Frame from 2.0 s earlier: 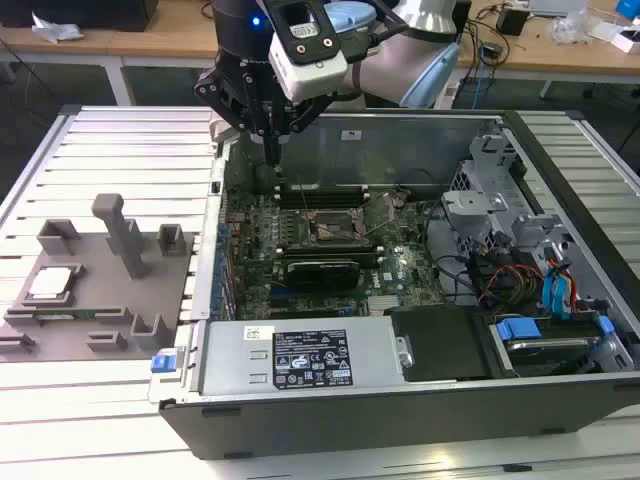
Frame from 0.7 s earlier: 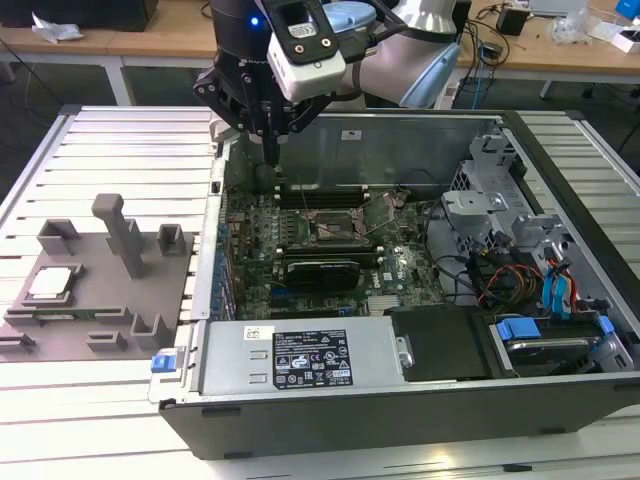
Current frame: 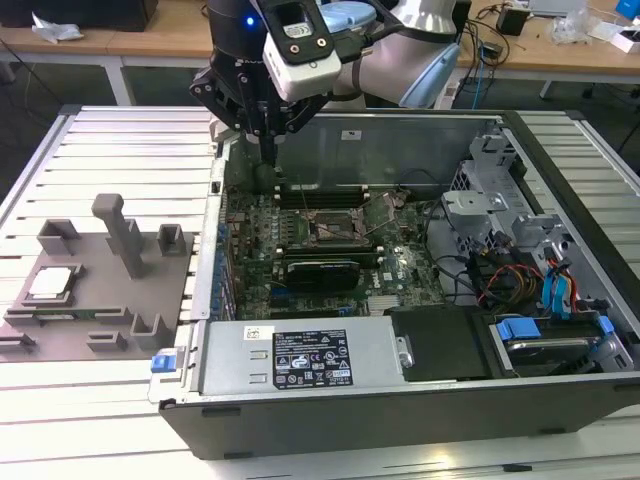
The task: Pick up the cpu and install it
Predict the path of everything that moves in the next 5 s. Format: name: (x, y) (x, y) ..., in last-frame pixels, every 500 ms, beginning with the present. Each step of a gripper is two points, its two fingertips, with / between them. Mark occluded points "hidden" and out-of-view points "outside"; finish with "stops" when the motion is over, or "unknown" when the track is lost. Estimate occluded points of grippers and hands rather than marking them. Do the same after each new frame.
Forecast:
gripper: (271, 164)/(271, 164) (270, 164)/(269, 164) (269, 164)/(268, 164) (267, 164)/(267, 164) (264, 164)/(263, 164) (259, 164)/(259, 164) (254, 164)/(253, 164) (252, 164)/(252, 164) (248, 164)/(248, 164) (243, 164)/(242, 164) (239, 164)/(238, 164)

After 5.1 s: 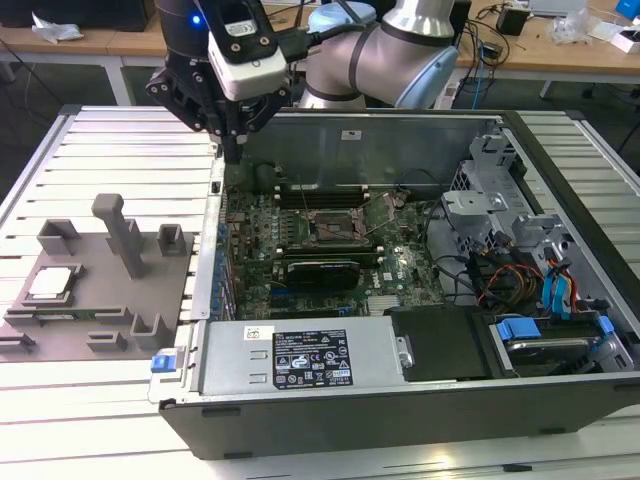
gripper: (238, 164)/(237, 164) (232, 164)/(232, 164) (224, 165)/(224, 165) (215, 165)/(214, 165) (209, 165)/(209, 165) (202, 165)/(201, 165) (195, 165)/(194, 165) (188, 165)/(187, 165) (180, 165)/(180, 165) (172, 165)/(172, 165) (166, 165)/(165, 165)

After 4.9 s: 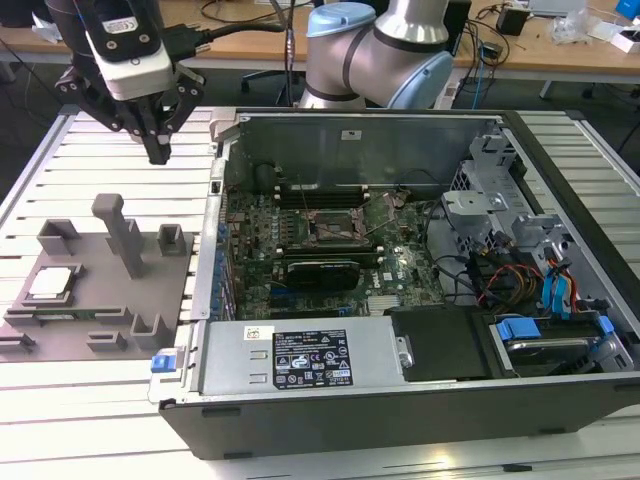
gripper: (167, 165)/(167, 165) (160, 165)/(160, 165) (152, 165)/(151, 165) (141, 166)/(140, 166) (129, 167)/(129, 167) (120, 168)/(119, 168) (110, 168)/(110, 168) (102, 169)/(102, 169) (95, 170)/(94, 170) (87, 172)/(87, 172) (82, 174)/(81, 174)

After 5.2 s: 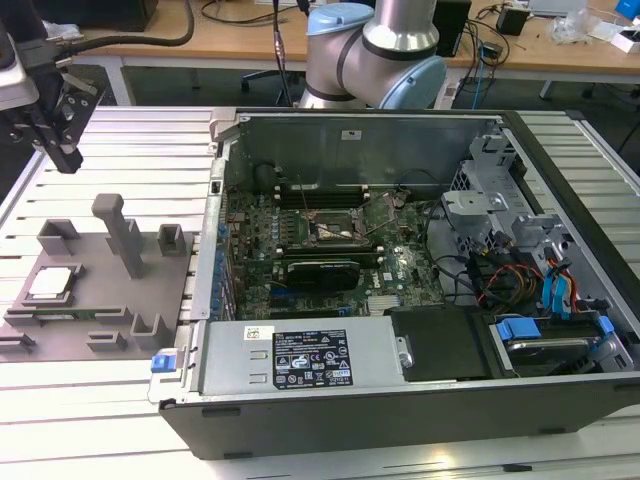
gripper: (79, 175)/(79, 175) (73, 180)/(72, 180) (68, 183)/(67, 183) (61, 187)/(60, 187) (56, 190)/(55, 190) (50, 197)/(50, 197) (48, 203)/(47, 203) (46, 208)/(46, 208) (46, 212)/(45, 212) stops

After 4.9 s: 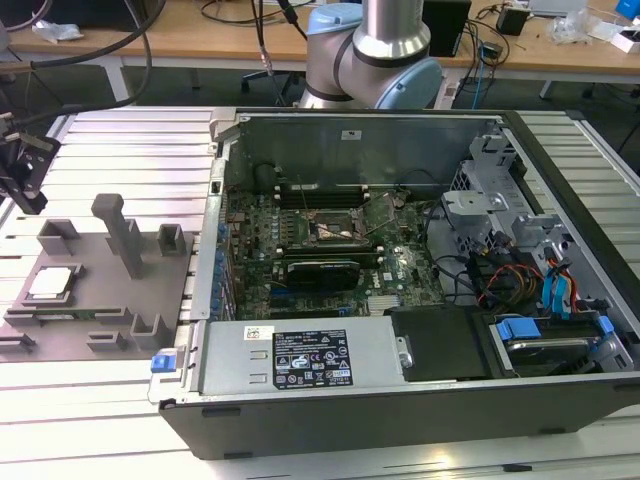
gripper: (46, 214)/(45, 214) (47, 215)/(46, 215) (48, 217)/(47, 217) (49, 223)/(49, 223) (47, 228)/(47, 228) (45, 232)/(45, 232) (42, 235)/(42, 235) (40, 238)/(40, 238) (38, 240)/(38, 240) stops

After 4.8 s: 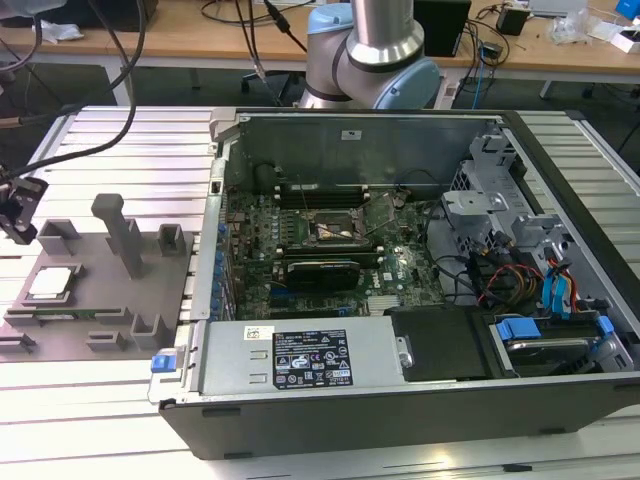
gripper: (37, 243)/(36, 243) (36, 245)/(36, 245) (38, 249)/(38, 249) (40, 257)/(40, 257) (44, 269)/(43, 269) (50, 274)/(49, 274) (54, 278)/(54, 278) (55, 278)/(54, 278) (64, 278)/(46, 278) (72, 278)/(36, 277) (75, 280)/(38, 280)

